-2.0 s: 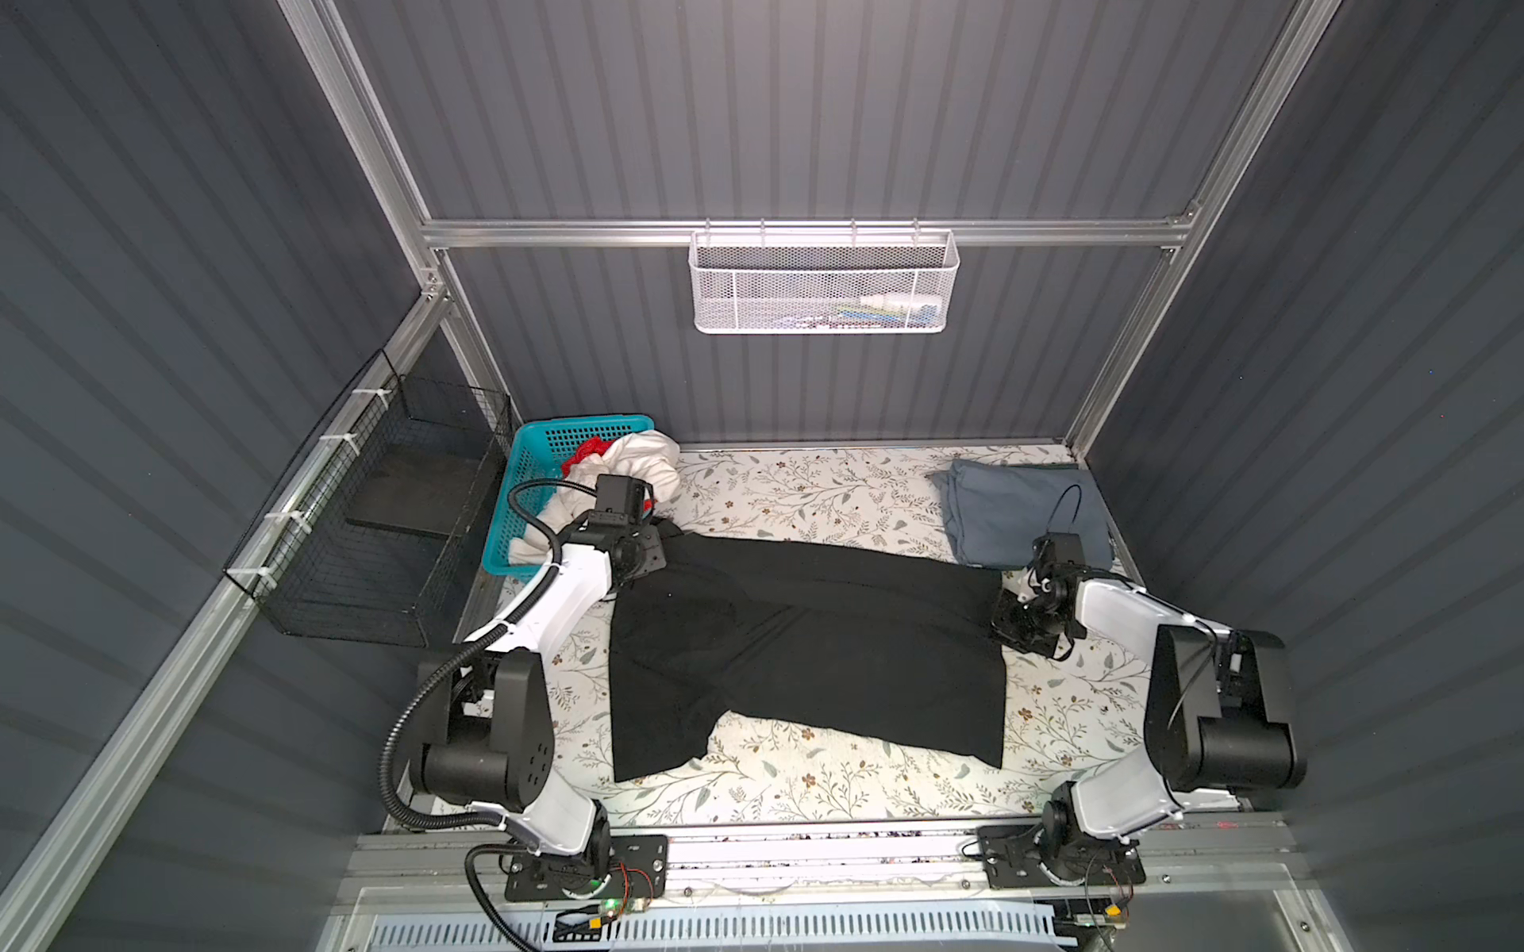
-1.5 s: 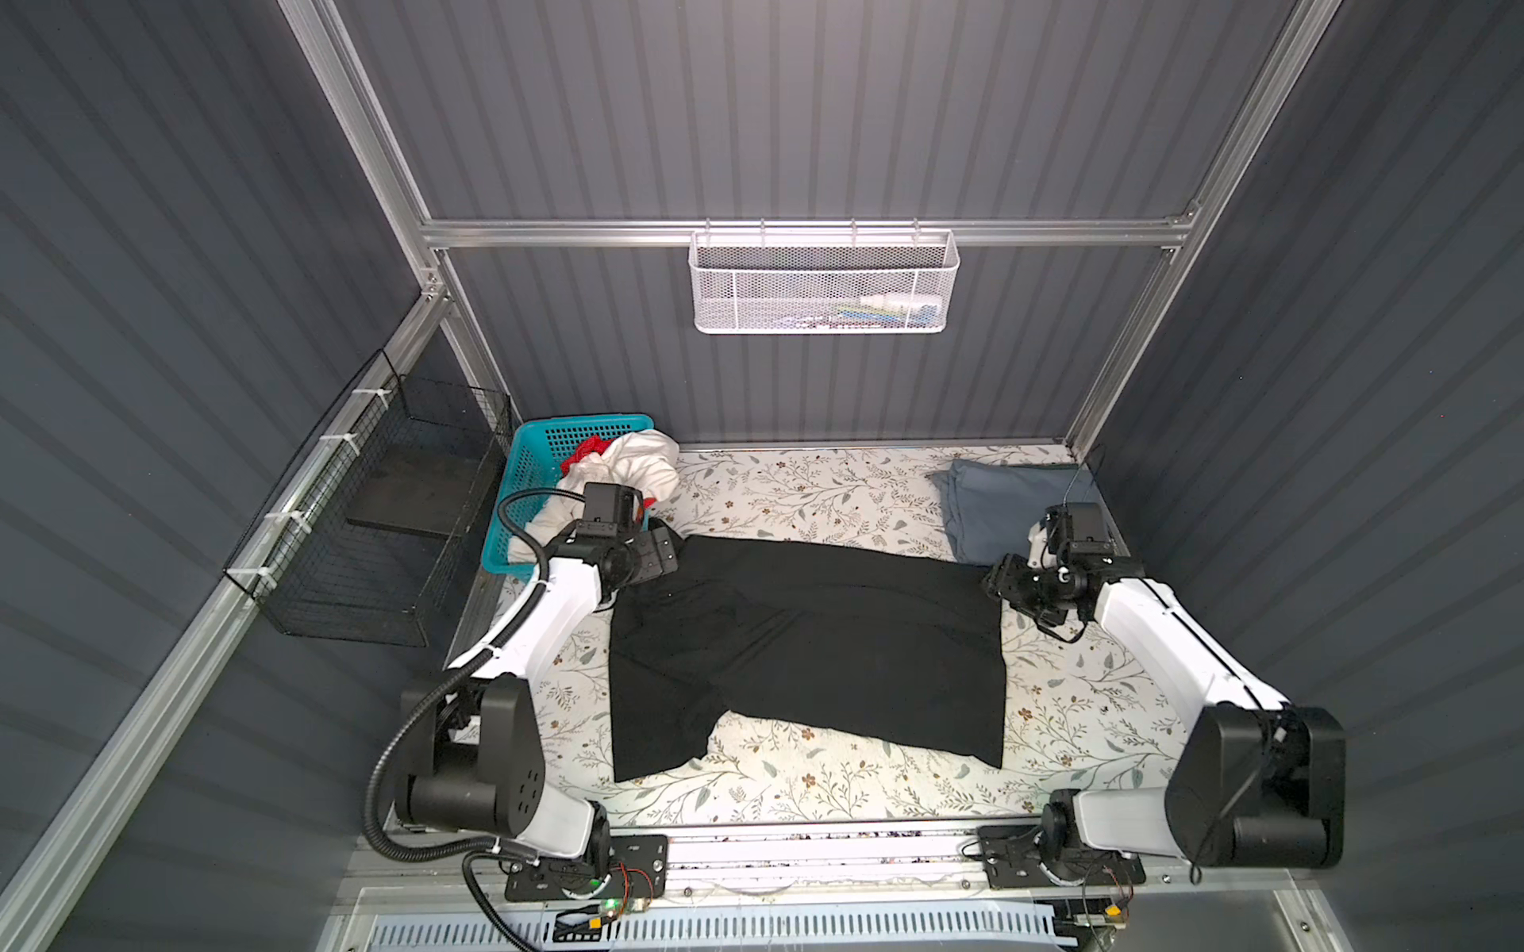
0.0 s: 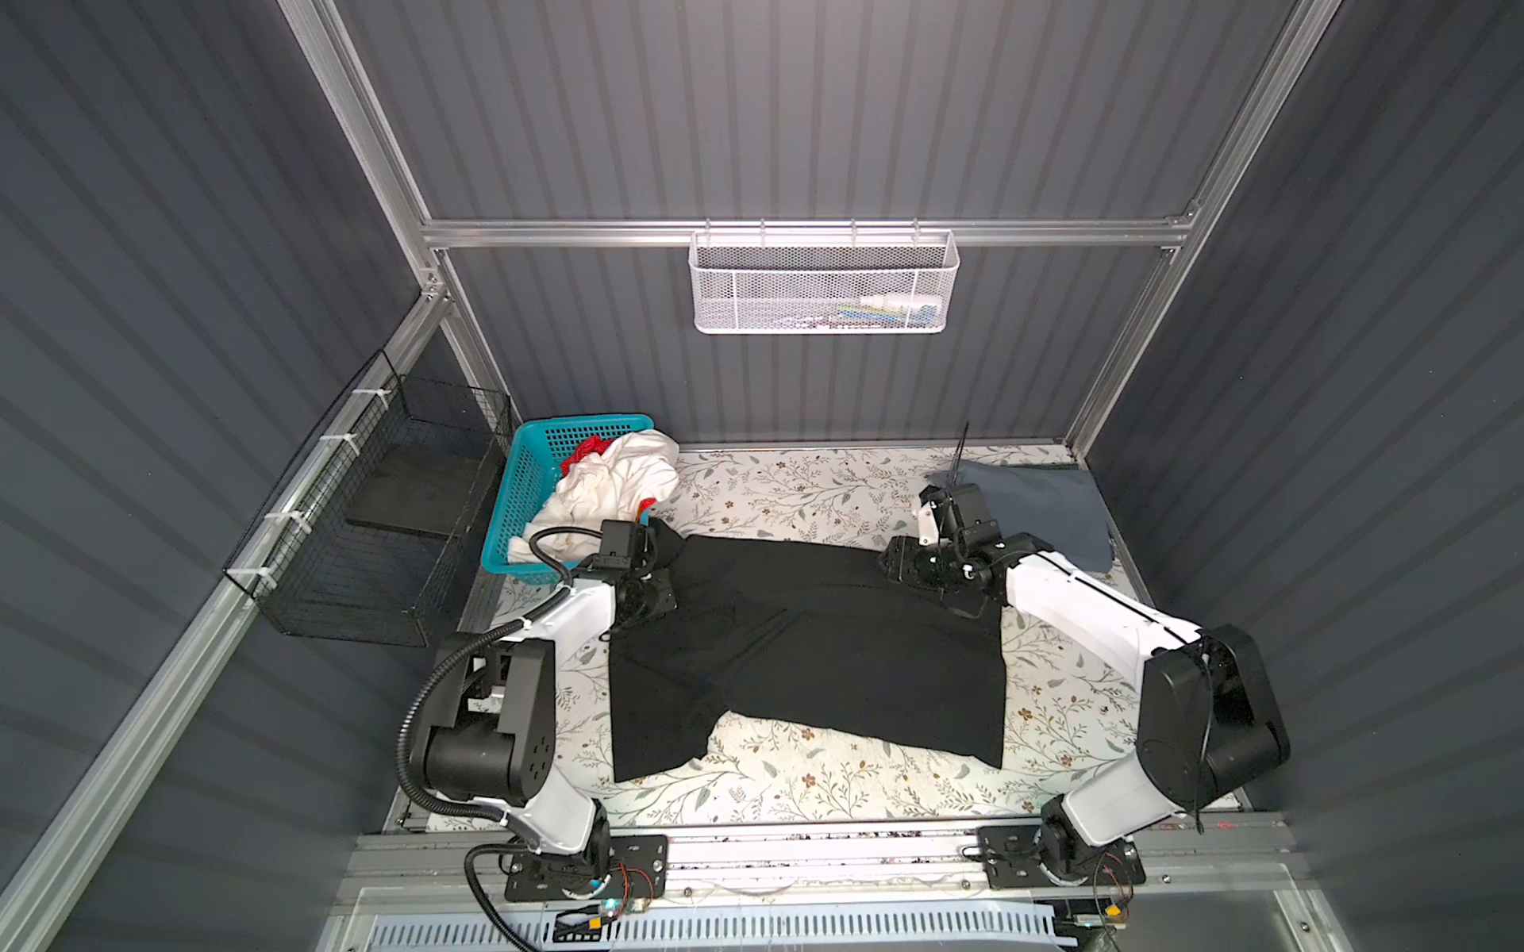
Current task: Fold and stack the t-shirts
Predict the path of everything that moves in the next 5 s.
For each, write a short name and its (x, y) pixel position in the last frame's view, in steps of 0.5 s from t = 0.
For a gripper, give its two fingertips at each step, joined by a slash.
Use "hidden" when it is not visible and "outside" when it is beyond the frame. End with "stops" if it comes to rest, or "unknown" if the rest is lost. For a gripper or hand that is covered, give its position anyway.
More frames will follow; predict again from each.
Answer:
robot's left gripper: (662, 602)/(663, 601) (667, 561)/(668, 561) (676, 538)/(719, 524) (665, 547)/(713, 535) (666, 583)/(695, 576) (670, 591)/(700, 584) (677, 566)/(707, 558) (681, 554)/(711, 544) (689, 571)/(713, 562) stops
robot's right gripper: (876, 563)/(905, 570) (879, 565)/(907, 571) (882, 571)/(911, 578) (883, 571)/(911, 578) (885, 573)/(913, 579) (895, 570)/(923, 577) (898, 575)/(926, 582) (899, 575)/(927, 583) (904, 585)/(932, 592) (902, 572)/(951, 585) (904, 570)/(956, 585)

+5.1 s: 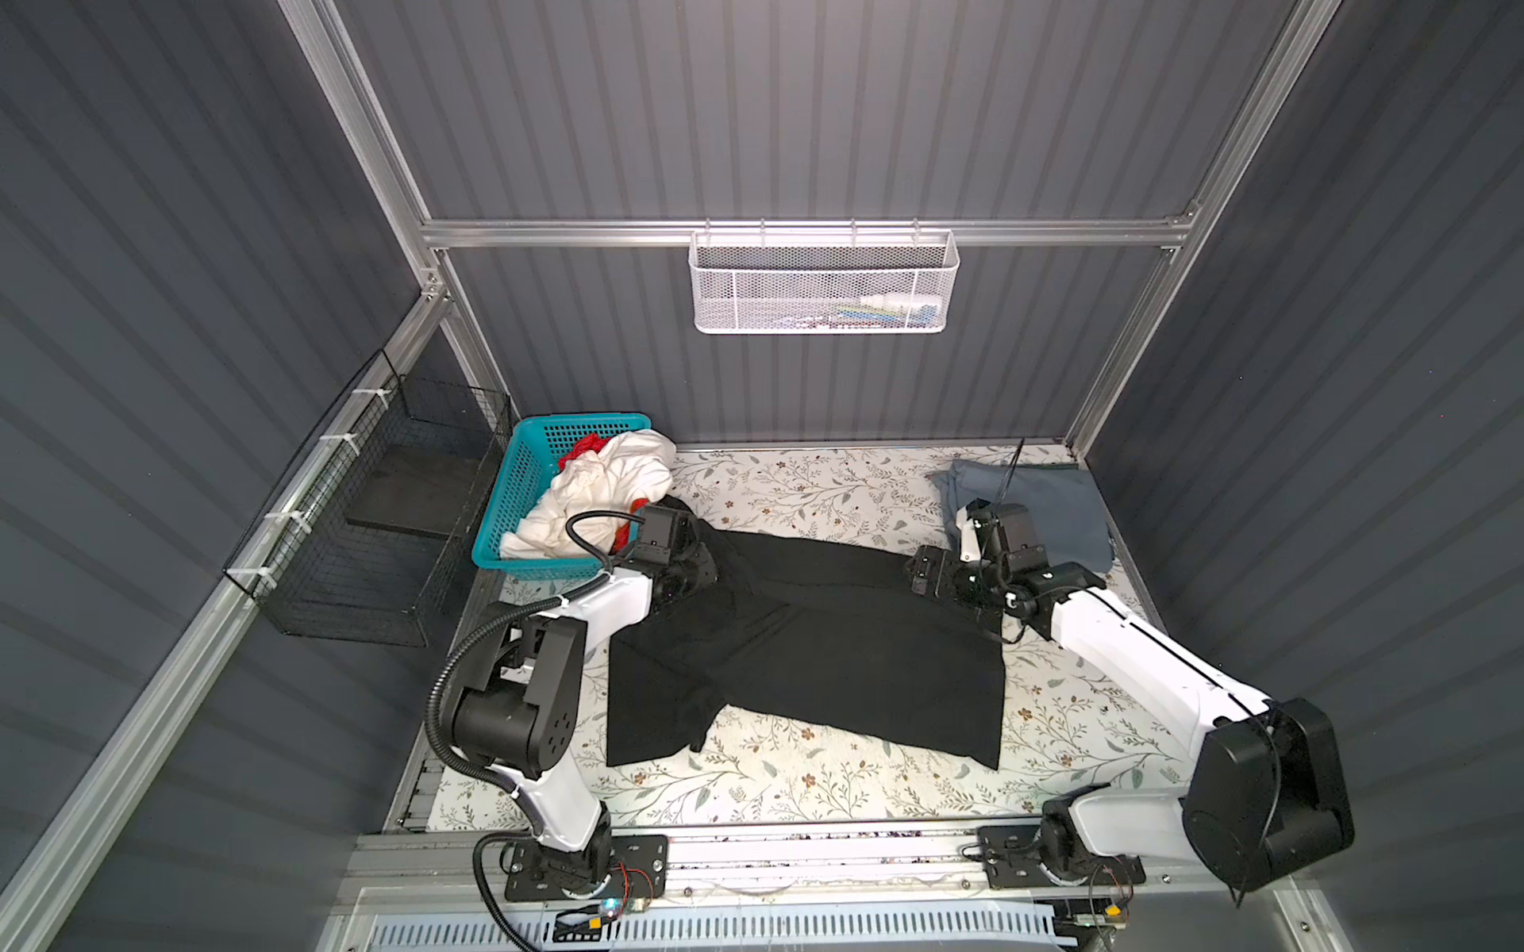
robot's left gripper: (696, 577)/(717, 567) (702, 582)/(719, 573) (713, 558)/(717, 556) (718, 547)/(719, 547) (707, 545)/(707, 545) (711, 557)/(711, 557) (703, 556)/(730, 553) (664, 541)/(715, 534) (643, 565)/(678, 556) (654, 572)/(681, 563) (664, 574)/(671, 572)

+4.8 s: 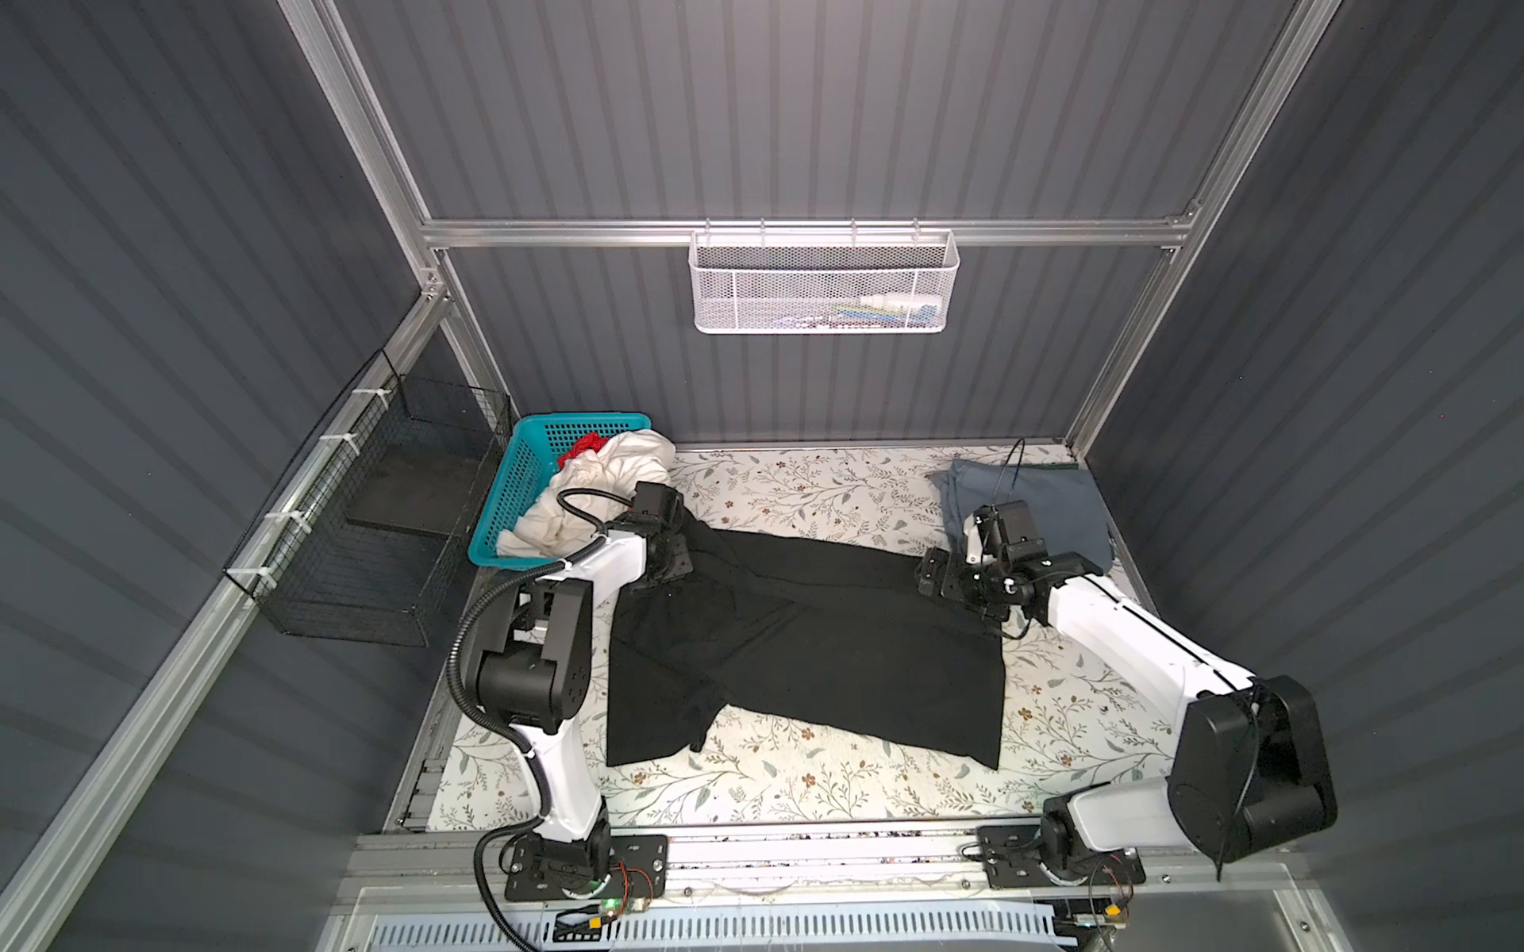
robot's left gripper: (662, 571)/(674, 567) (658, 574)/(663, 572) (655, 582)/(655, 581) (641, 607)/(662, 600) (647, 547)/(685, 534) (665, 524)/(699, 514) (664, 518)/(693, 511) (667, 526)/(685, 522) stops
robot's right gripper: (914, 577)/(965, 596) (913, 577)/(965, 596) (913, 577)/(965, 596) (912, 576)/(964, 595) (957, 569)/(1010, 595) (967, 588)/(1010, 611) (973, 584)/(1002, 600) (982, 584)/(985, 586) (999, 576)/(1001, 577) (1008, 575)/(1010, 576) (1016, 578)/(1018, 578)

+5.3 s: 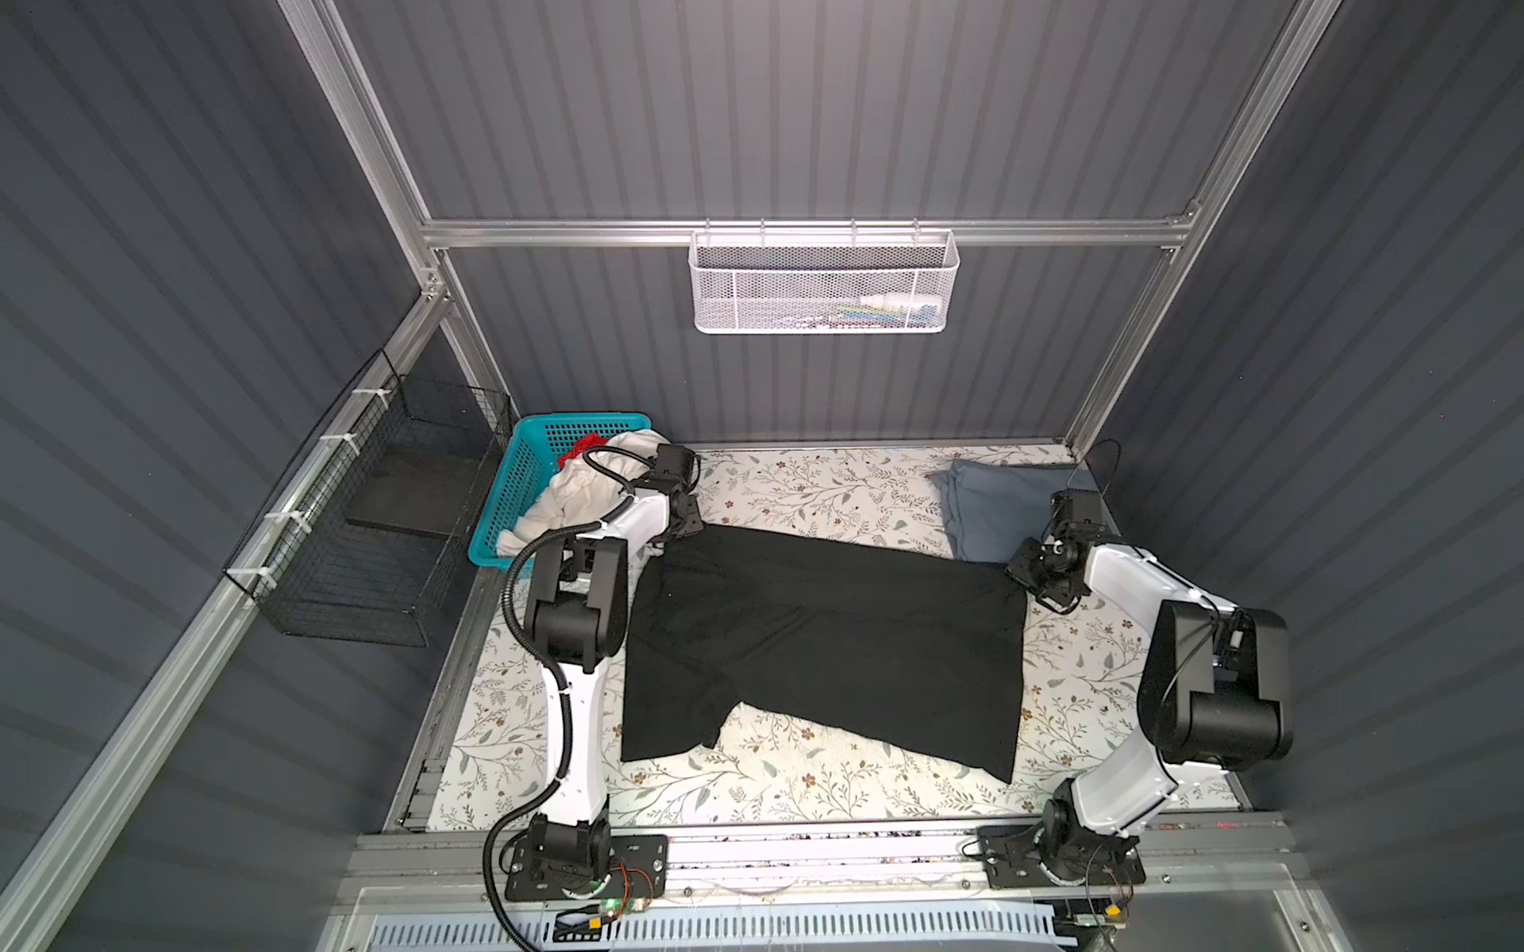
robot's left gripper: (661, 529)/(681, 524) (662, 525)/(694, 516) (676, 493)/(723, 478) (708, 504)/(753, 489) (659, 559)/(717, 549) (628, 653)/(688, 639) (627, 694)/(683, 672) (646, 701)/(670, 691) (661, 692)/(661, 692) (652, 612)/(652, 612) (645, 628)/(663, 621)
robot's right gripper: (1021, 578)/(1023, 579) (1022, 573)/(1031, 579) (1015, 555)/(1066, 590) (988, 587)/(1040, 621) (940, 681)/(998, 705) (953, 747)/(1004, 769) (969, 757)/(1017, 780) (980, 761)/(1011, 776) (973, 759)/(1007, 774) (969, 758)/(1004, 774) (961, 760)/(993, 775)

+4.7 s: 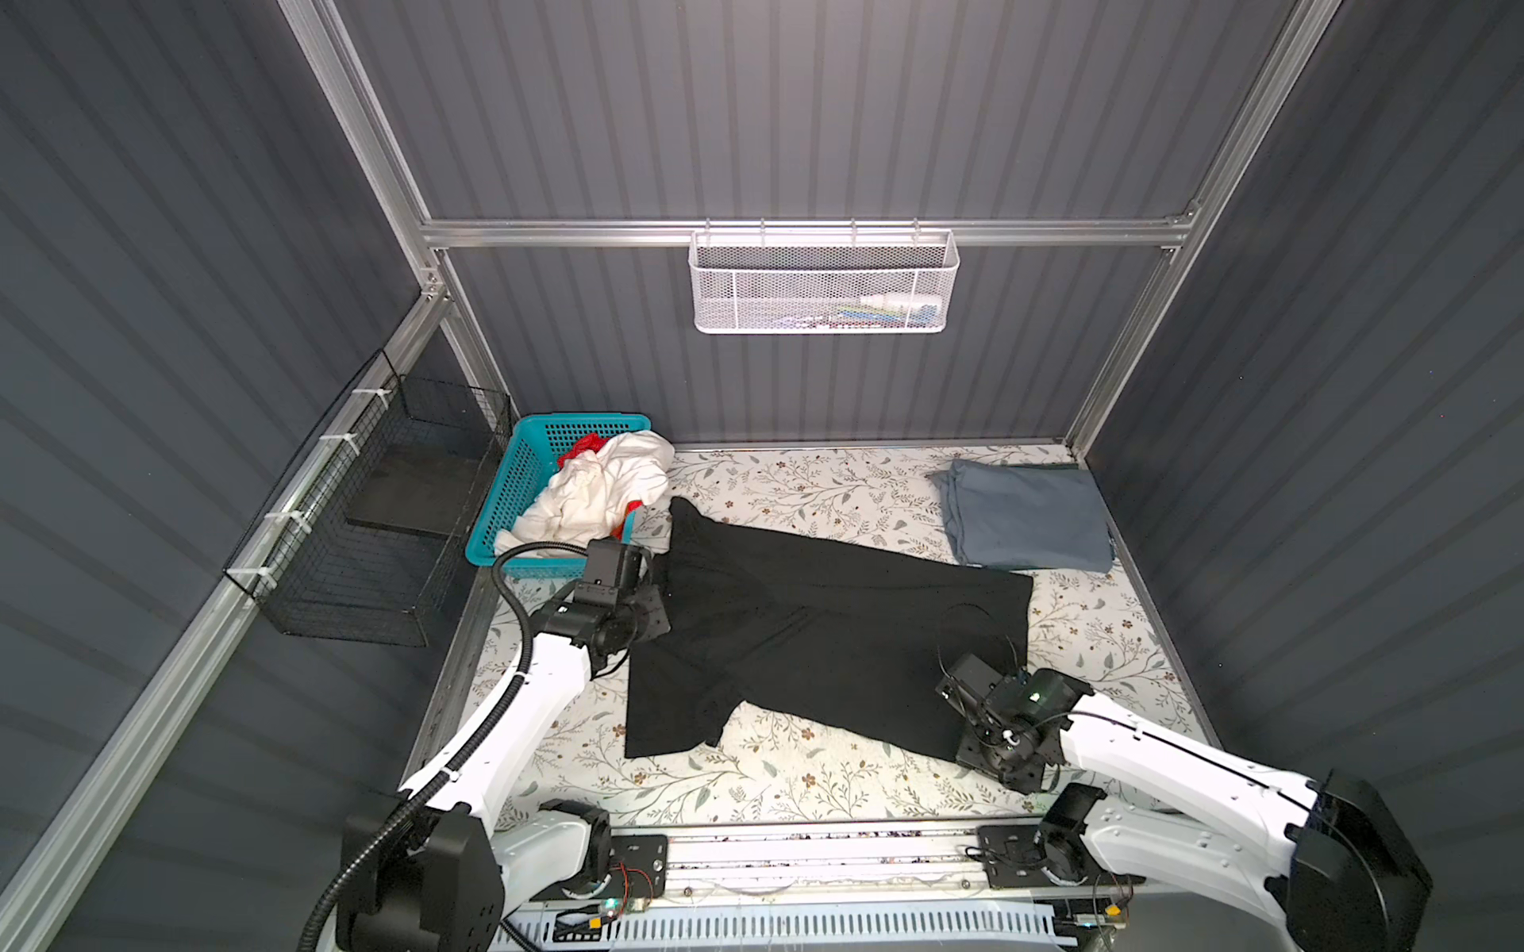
black t-shirt: (819, 638) (819, 638) (819, 638) (814, 632) (808, 627) (803, 622) (803, 621) (803, 619) (807, 615) (813, 608) (821, 600)
robot's left gripper: (648, 617)/(654, 615) (647, 629)/(666, 622) (649, 631)/(668, 624) (643, 645)/(675, 633) (637, 675)/(679, 657) (634, 713)/(674, 692) (639, 723)/(661, 712) (654, 696)/(655, 696) (661, 644)/(661, 644) (667, 612)/(667, 612) (673, 570)/(674, 570)
robot's right gripper: (970, 759)/(1004, 774) (963, 763)/(991, 779) (977, 768)/(979, 770) (958, 698)/(960, 699) (968, 661)/(969, 662) (972, 646)/(974, 647) (971, 640)/(973, 641) (969, 637)/(970, 638) (970, 638)/(971, 639) (979, 646)/(980, 647) (990, 637)/(992, 638)

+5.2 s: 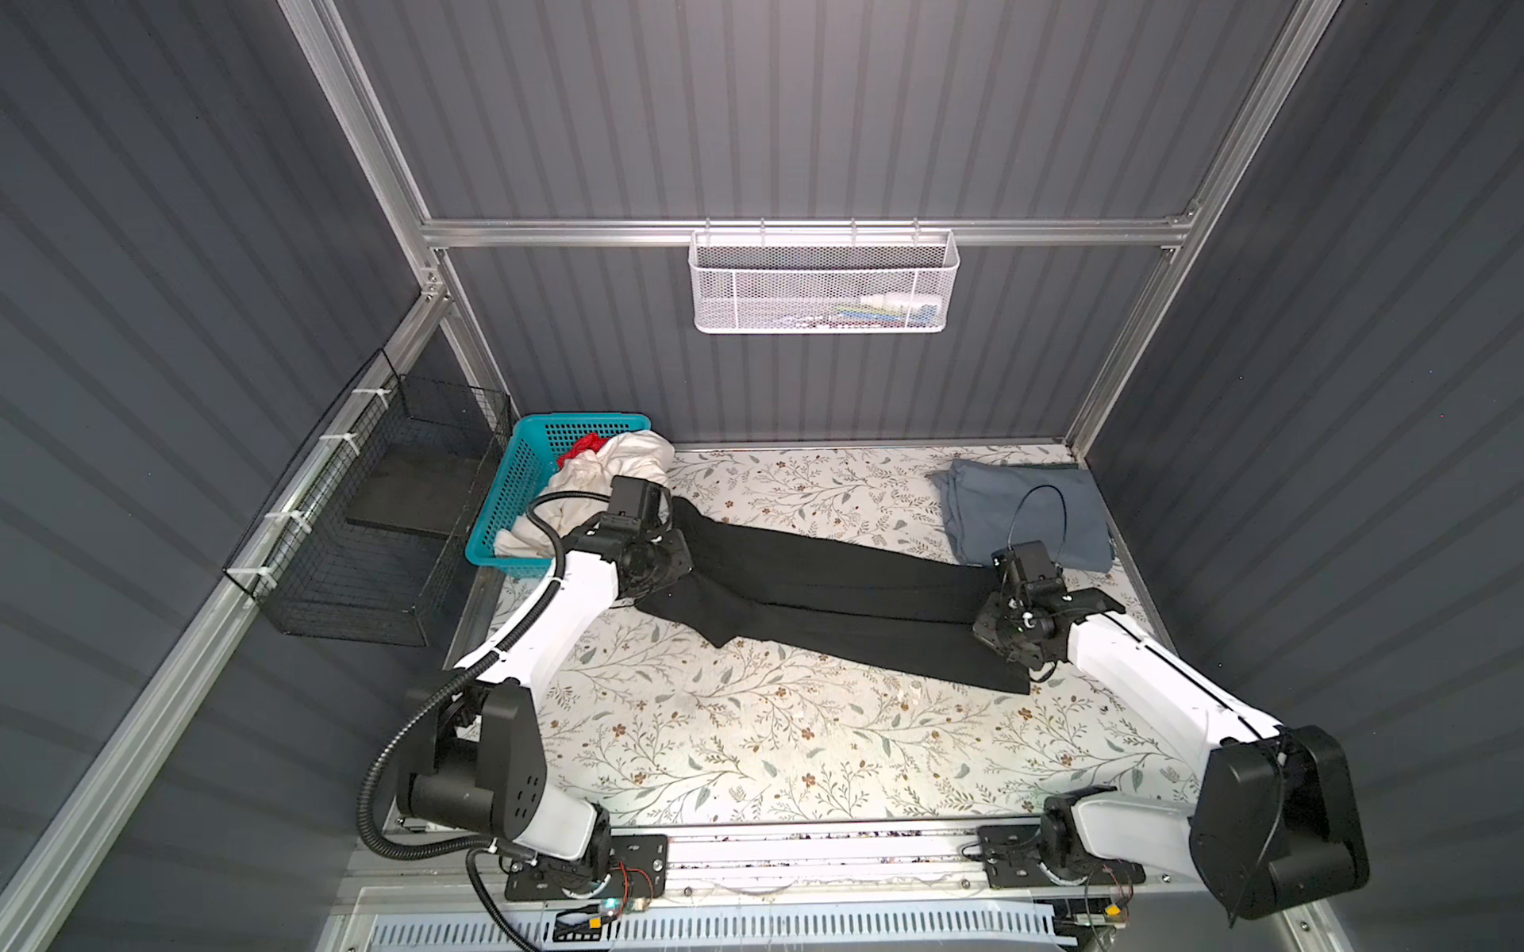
robot's left gripper: (676, 568)/(676, 568) (678, 558)/(678, 557) (683, 552)/(684, 552) (691, 542)/(692, 542) (697, 531)/(698, 530) (675, 505)/(706, 490) (687, 566)/(720, 554) (707, 614)/(733, 602) (728, 613)/(729, 612) (736, 565)/(736, 565) (748, 557)/(749, 557)
robot's right gripper: (994, 636)/(996, 637) (1000, 632)/(1001, 633) (997, 627)/(998, 628) (995, 621)/(998, 623) (1006, 621)/(1011, 625) (1007, 611)/(1045, 637) (973, 591)/(1025, 626) (954, 589)/(1002, 622) (968, 588)/(1019, 624) stops

